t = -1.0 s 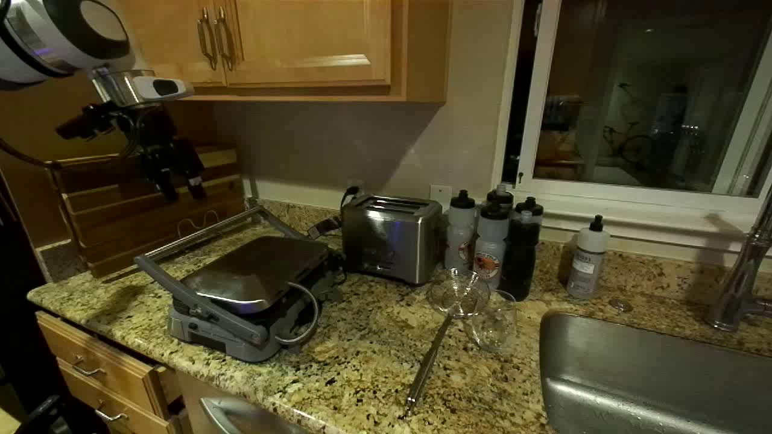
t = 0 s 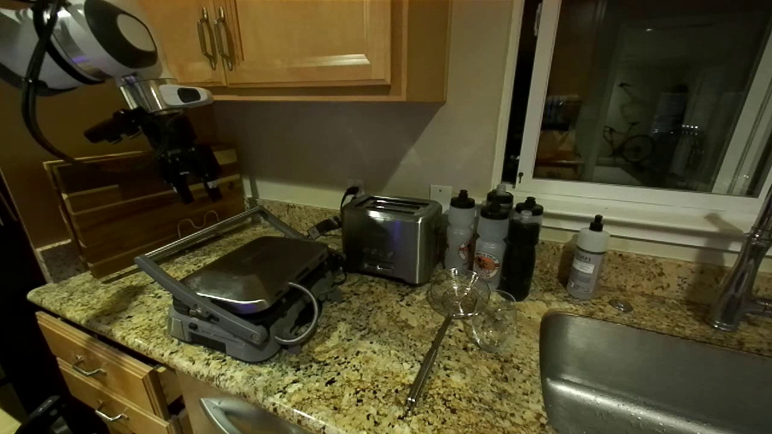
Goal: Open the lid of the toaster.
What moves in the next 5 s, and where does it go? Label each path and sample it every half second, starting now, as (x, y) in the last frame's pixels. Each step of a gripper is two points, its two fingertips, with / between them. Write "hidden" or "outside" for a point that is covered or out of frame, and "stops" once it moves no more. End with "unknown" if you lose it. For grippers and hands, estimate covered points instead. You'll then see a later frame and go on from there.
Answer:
gripper: (217, 199)/(191, 201) (241, 203)/(215, 204) (234, 215)/(208, 215) (235, 229)/(211, 229) (243, 238)/(219, 237) (241, 240)/(228, 239) (235, 240)/(232, 239) (234, 240)/(232, 239) (234, 239)/(232, 239) (235, 239)/(232, 239) (236, 229)/(234, 228)

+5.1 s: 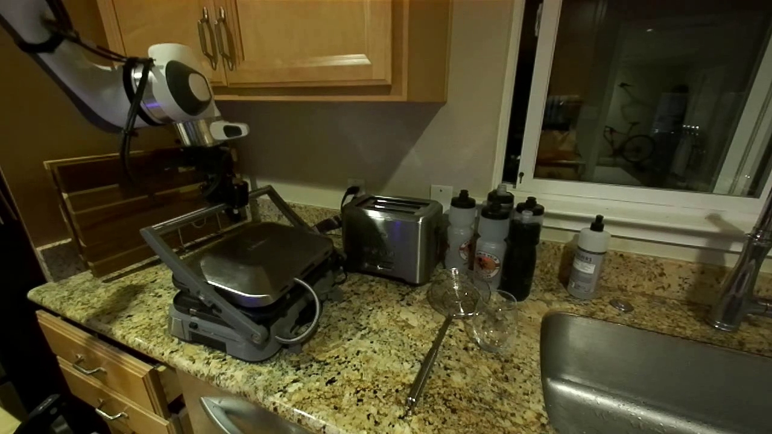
silver sandwich toaster lid: (252, 260) (265, 249) (278, 245) (288, 247) (297, 252) (305, 256) (315, 260) stops
gripper: (238, 223)/(236, 222) (273, 194)/(270, 194) (318, 192)/(315, 192) (316, 192)/(313, 192) (327, 194)/(325, 194) (366, 214)/(363, 214) (389, 232)/(385, 232) (393, 232)/(388, 232) (407, 228)/(382, 228) (412, 187)/(370, 189) (397, 167)/(354, 167)

